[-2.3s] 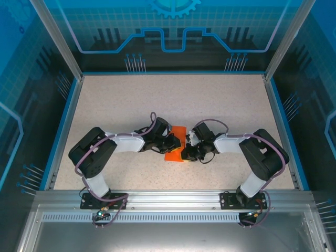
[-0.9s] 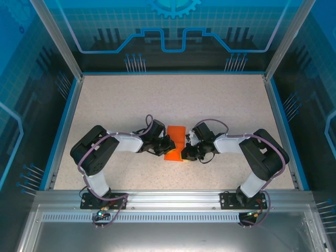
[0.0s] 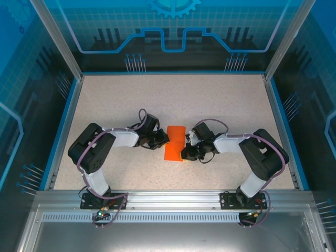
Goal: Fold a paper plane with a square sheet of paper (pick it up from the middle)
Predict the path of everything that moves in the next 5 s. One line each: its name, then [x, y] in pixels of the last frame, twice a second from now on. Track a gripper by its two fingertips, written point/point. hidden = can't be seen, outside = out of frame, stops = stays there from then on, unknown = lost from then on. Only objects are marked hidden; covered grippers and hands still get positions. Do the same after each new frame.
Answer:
robot's left gripper: [167, 142]/[168, 141] [164, 140]/[165, 139] [171, 139]/[173, 138] [174, 146]/[175, 145] stops
robot's right gripper: [182, 158]/[182, 158] [181, 158]/[182, 158] [181, 158]/[182, 158] [181, 158]/[181, 158] [176, 151]/[177, 152] [176, 154]/[177, 155] [179, 159]/[180, 159] [184, 161]/[186, 162] [180, 149]/[182, 149] [177, 156]/[179, 157] [187, 159]/[190, 160]

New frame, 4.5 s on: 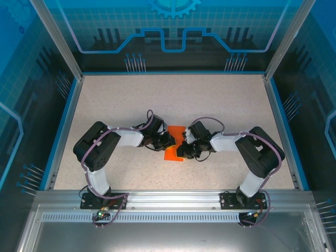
orange folded paper sheet: [175, 143] [175, 143] [175, 143] [175, 143] [175, 143] [175, 143] [175, 143] [175, 142] [193, 126] hidden [180, 142]
robot's left gripper: [173, 146]/[175, 145] [173, 146]/[175, 145] [174, 143]/[177, 141] [174, 143]/[176, 142] [173, 144]/[176, 143] [173, 144]/[176, 143] [173, 144]/[175, 143] [171, 140]/[175, 138] [155, 133]/[161, 130] [139, 138]/[146, 134] [131, 139]/[139, 134]
robot's right gripper: [177, 156]/[179, 156] [186, 160]/[190, 161] [183, 147]/[188, 149] [182, 147]/[186, 149] [181, 147]/[185, 149] [180, 146]/[184, 147] [179, 146]/[182, 147] [180, 145]/[180, 145] [194, 131]/[195, 131] [197, 140]/[198, 139] [172, 146]/[175, 145]

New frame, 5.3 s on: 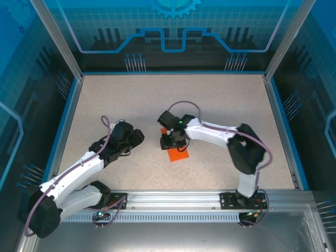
robot's left gripper: [132, 140]/[140, 135] [138, 144]/[147, 140] [141, 145]/[150, 140] [143, 143]/[152, 139] [144, 143]/[153, 139] [146, 144]/[154, 139] [147, 148]/[154, 145] [156, 144]/[161, 142] [161, 141]/[166, 139] [160, 138]/[166, 136] [163, 135]/[168, 134]
robot's right gripper: [165, 147]/[173, 146] [174, 139]/[180, 140] [167, 127]/[173, 129] [167, 131]/[173, 132] [169, 146]/[173, 147] [173, 149]/[177, 151] [170, 151]/[175, 153] [183, 140]/[191, 142] [177, 146]/[187, 148] [173, 143]/[188, 146] [177, 145]/[194, 146]

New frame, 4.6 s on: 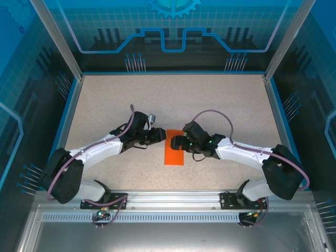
robot's left gripper: [160, 138]/[166, 136] [163, 136]/[168, 134] [164, 136]/[169, 134] [166, 138]/[171, 136] [170, 139]/[174, 138] [170, 140]/[174, 139] [169, 144]/[172, 143] stops
robot's right gripper: [174, 143]/[188, 146] [179, 145]/[196, 147] [183, 148]/[198, 151] [184, 152]/[196, 155] [181, 155]/[190, 157] [177, 152]/[185, 154] stops

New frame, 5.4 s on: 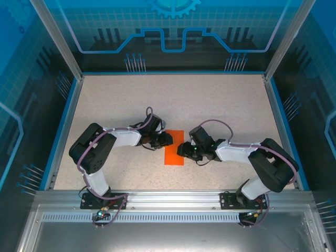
robot's left gripper: [169, 144]/[172, 143] [169, 145]/[172, 143] [169, 144]/[172, 143] [169, 145]/[172, 143] [169, 145]/[172, 143] [169, 145]/[172, 144] [169, 145]/[172, 144] [166, 145]/[173, 144] [166, 159]/[175, 166] [169, 160]/[177, 168] [172, 160]/[176, 164]
robot's right gripper: [178, 152]/[185, 155] [177, 151]/[184, 154] [177, 151]/[184, 154] [178, 151]/[185, 154] [177, 152]/[184, 154] [174, 150]/[181, 152] [177, 147]/[181, 149] stops

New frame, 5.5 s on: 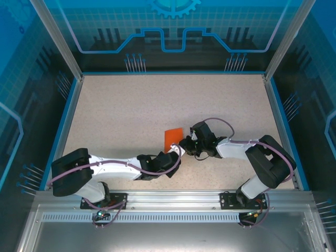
robot's left gripper: [173, 159]/[175, 161] [172, 160]/[172, 160] [171, 160]/[171, 160] [170, 158]/[170, 158] [168, 157]/[168, 157] [167, 154]/[167, 154] stops
robot's right gripper: [178, 147]/[180, 149] [180, 147]/[183, 149] [181, 138]/[183, 139] [175, 138]/[177, 138] [177, 140]/[179, 141] [177, 141]/[179, 141] [177, 141]/[179, 141] [177, 141]/[179, 141] [177, 141]/[179, 141] [177, 141]/[179, 141] [180, 135]/[181, 136]

